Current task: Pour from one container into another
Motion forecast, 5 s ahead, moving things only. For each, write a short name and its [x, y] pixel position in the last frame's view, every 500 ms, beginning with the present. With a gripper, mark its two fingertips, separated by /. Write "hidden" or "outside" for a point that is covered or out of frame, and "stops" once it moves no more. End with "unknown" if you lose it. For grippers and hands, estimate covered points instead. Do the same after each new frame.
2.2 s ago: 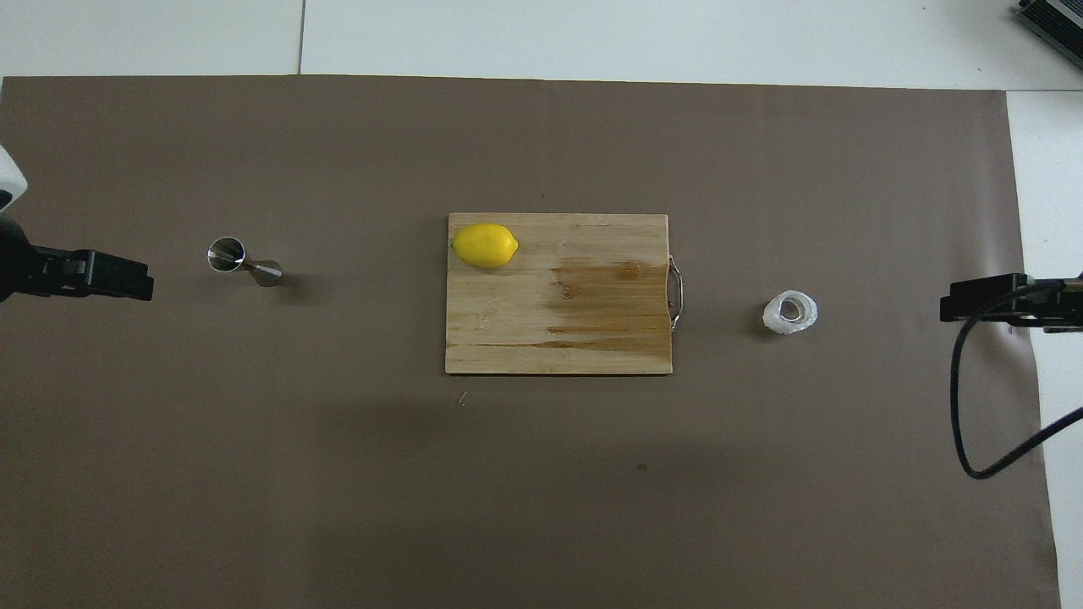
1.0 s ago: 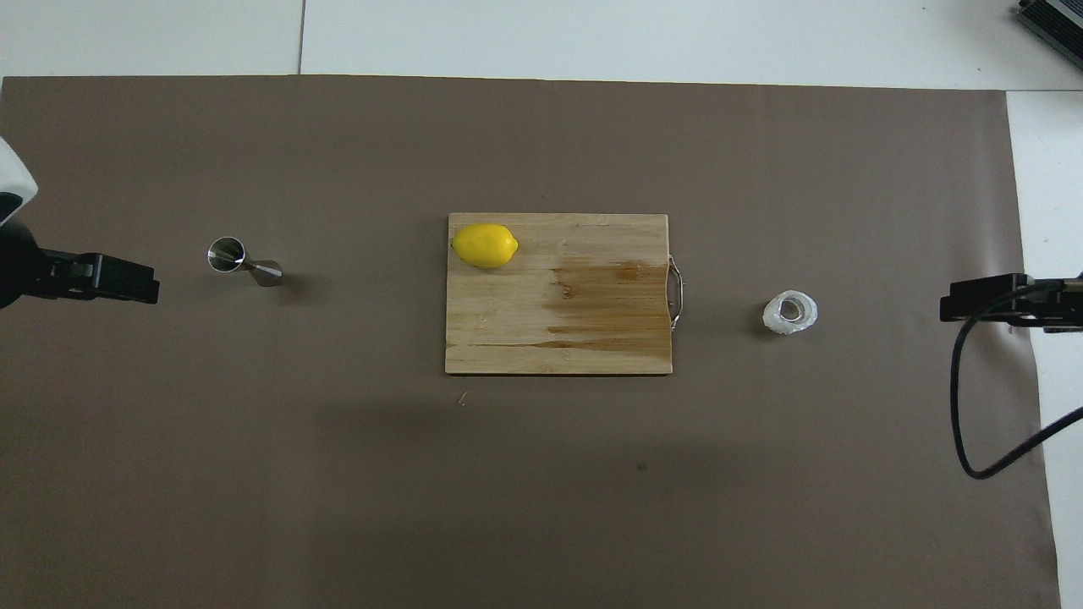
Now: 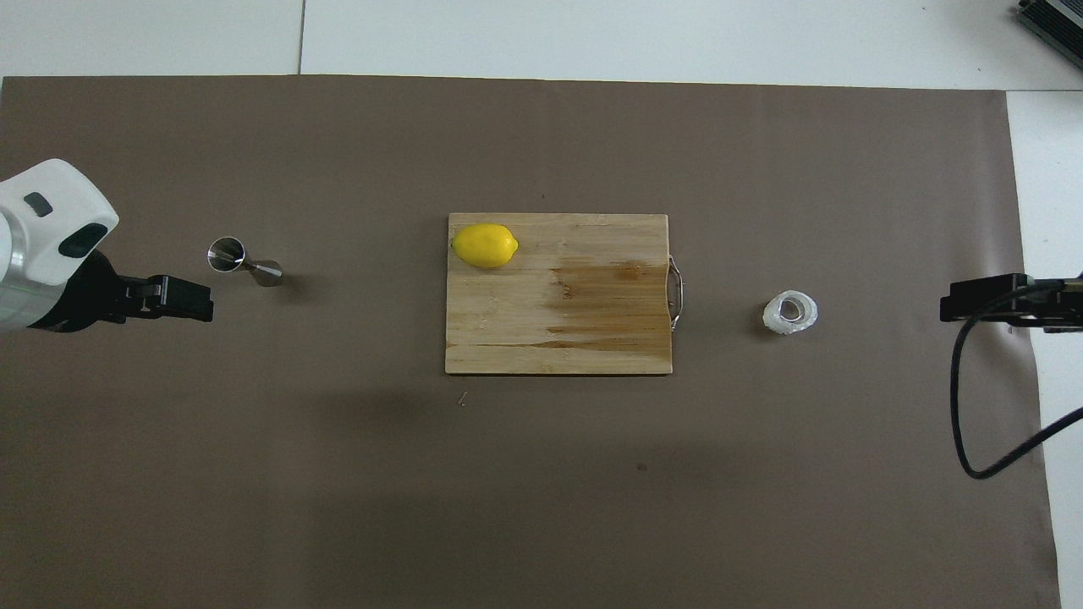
robot's left gripper: [202, 309]/[121, 311] [234, 309]/[169, 322] [253, 326]/[196, 347] [257, 321]/[207, 364] [245, 272]/[208, 331] [242, 240]/[211, 304] [234, 221]/[208, 288] [238, 227]/[211, 290] [233, 232]/[207, 294] [242, 231]/[219, 291] [241, 232]/[219, 293]

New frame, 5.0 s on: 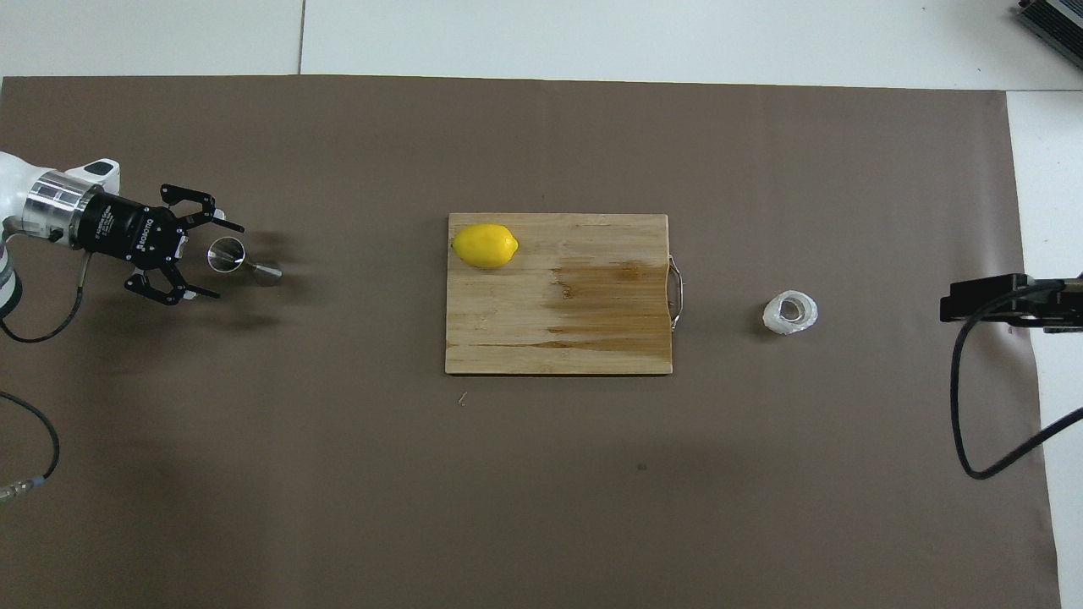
robot's left gripper: [241, 233]/[219, 293] [246, 235]/[223, 295] [248, 240]/[226, 297] [247, 240]/[225, 296] [244, 240]/[223, 295] [245, 244]/[226, 293] [246, 247]/[229, 291] [246, 253]/[234, 286] [246, 255]/[235, 284] [248, 255]/[236, 285] [258, 241]/[246, 272]

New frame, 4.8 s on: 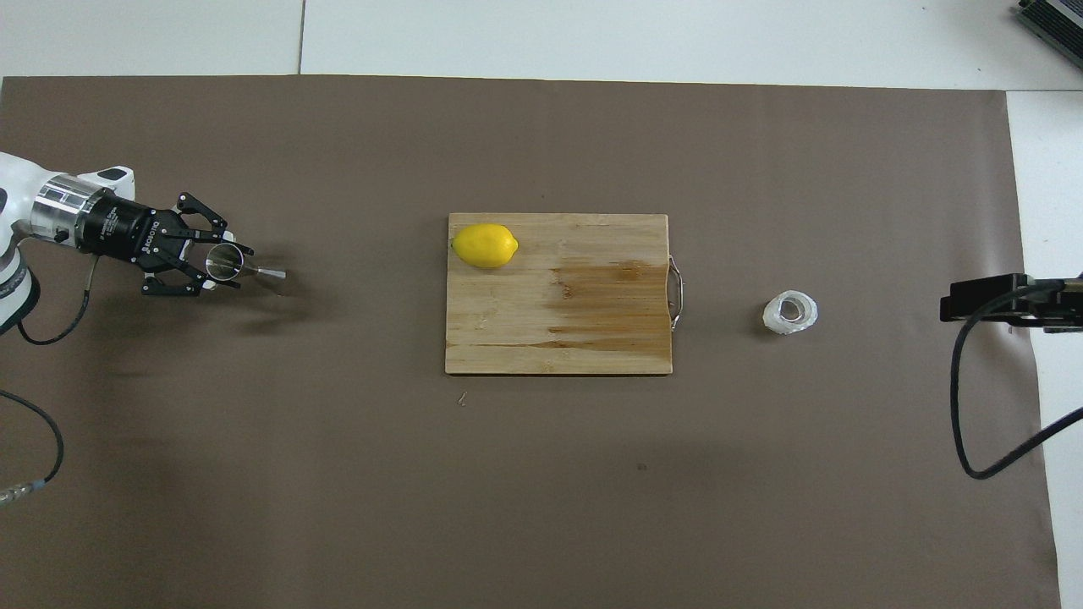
steel jigger: [244, 267] [252, 258] [364, 226] [436, 221] [511, 236] [549, 258] [586, 274] [595, 280] stops
robot's left gripper: [252, 251]/[240, 281] [274, 228]/[261, 261] [362, 209]/[351, 244] [458, 199]/[453, 233] [517, 213]/[517, 245] [551, 238]/[555, 269] [596, 257]/[603, 288] [598, 260]/[606, 289] [602, 262]/[610, 291] [596, 254]/[609, 299] [588, 231]/[606, 294]

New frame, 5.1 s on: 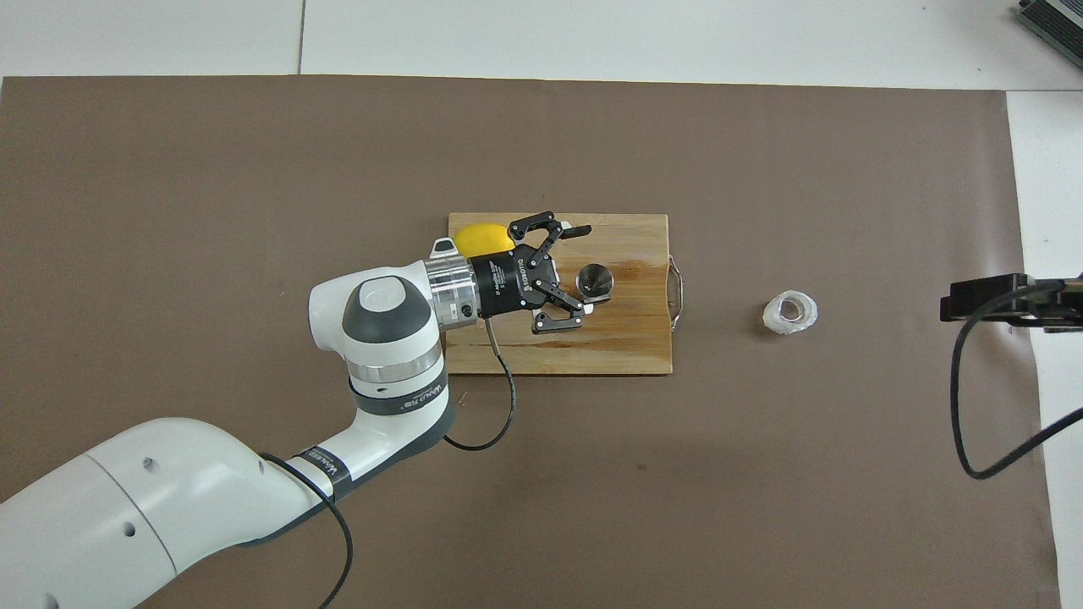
robot's left gripper: [587, 224]/[605, 288] [589, 209]/[597, 284] [553, 214]/[539, 290] [514, 219]/[477, 282] [461, 219]/[410, 268] [426, 223]/[358, 252] [345, 245]/[262, 259] [219, 242]/[132, 250] [160, 243]/[64, 241] [164, 247]/[68, 242] [169, 250]/[76, 248]
robot's right gripper: [1046, 320]/[949, 310] [1046, 320]/[949, 310] [1046, 326]/[948, 316] [1052, 348]/[953, 338] [1055, 348]/[958, 358] [1050, 329]/[982, 370] [1000, 320]/[960, 377] [931, 317]/[918, 381] [895, 295]/[887, 357] [870, 293]/[866, 353] [827, 283]/[821, 339]

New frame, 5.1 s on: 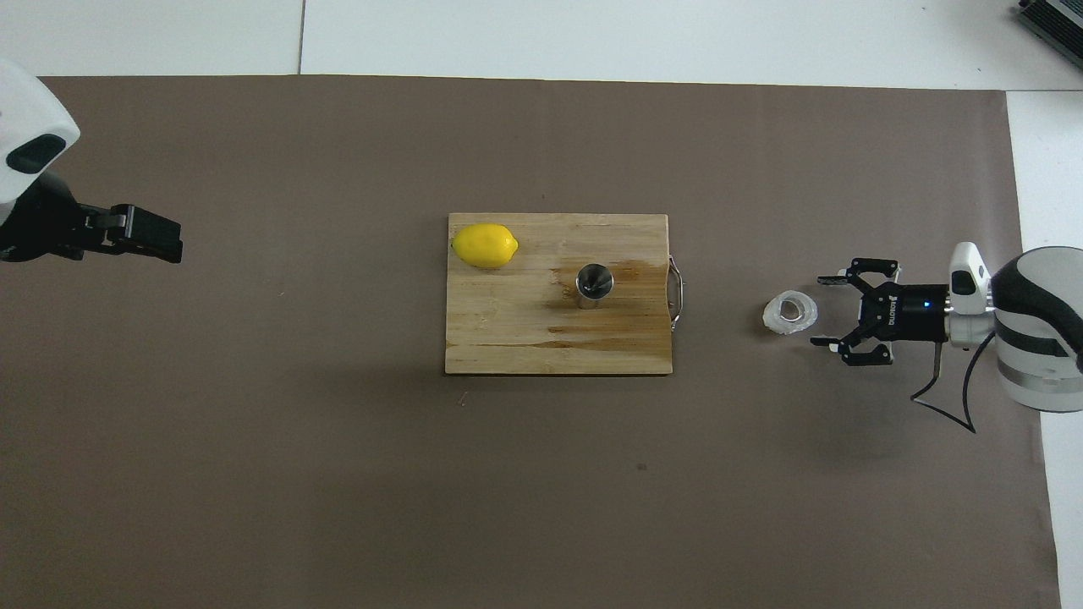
small clear glass: [789, 313] [789, 313] [789, 313] [788, 315] [783, 308] [765, 293] [729, 280] [695, 277] [654, 276] [640, 277] [638, 279]
robot's right gripper: [821, 282]/[815, 337] [800, 278]/[794, 333] [782, 287]/[778, 343] [772, 291]/[769, 342] [764, 297]/[763, 325] [742, 274]/[738, 302] [701, 270]/[696, 298] [666, 279]/[660, 308] [649, 269]/[640, 297] stops

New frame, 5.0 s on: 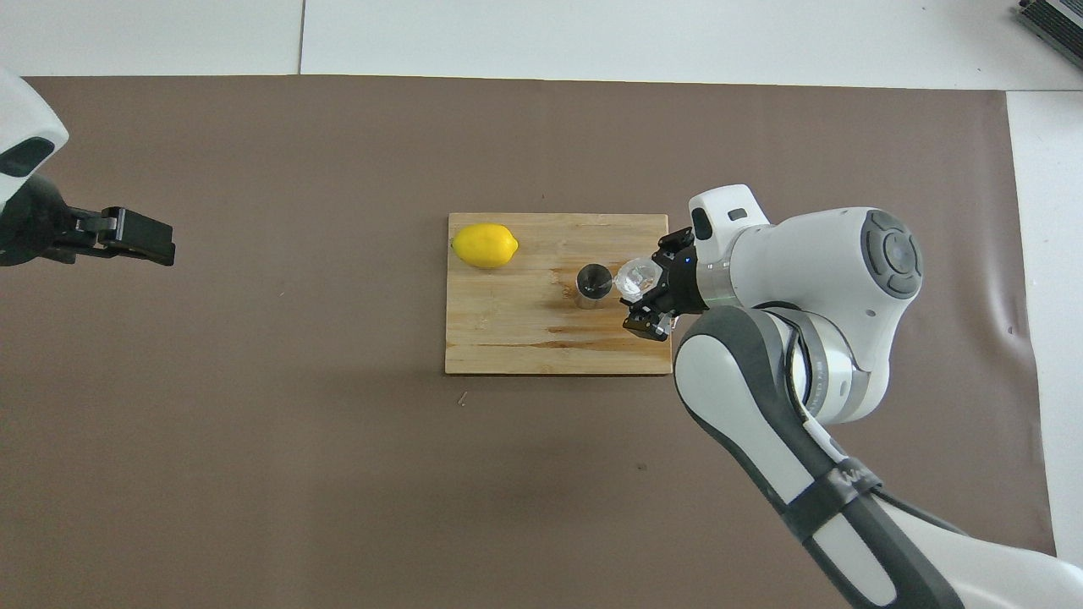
small clear glass: [638, 279] [623, 277] [619, 279] [621, 278] [629, 276] [628, 275] [631, 270] [657, 261] [743, 272] [775, 294] [778, 303]
robot's right gripper: [645, 276]/[634, 299] [627, 275]/[618, 295] [625, 278]/[617, 297] [625, 278]/[617, 297] [632, 274]/[624, 293] [624, 272]/[618, 291] [623, 260]/[619, 280] [686, 253]/[683, 273] [740, 278]/[739, 297] [746, 294]/[746, 312] [749, 299]/[749, 317]

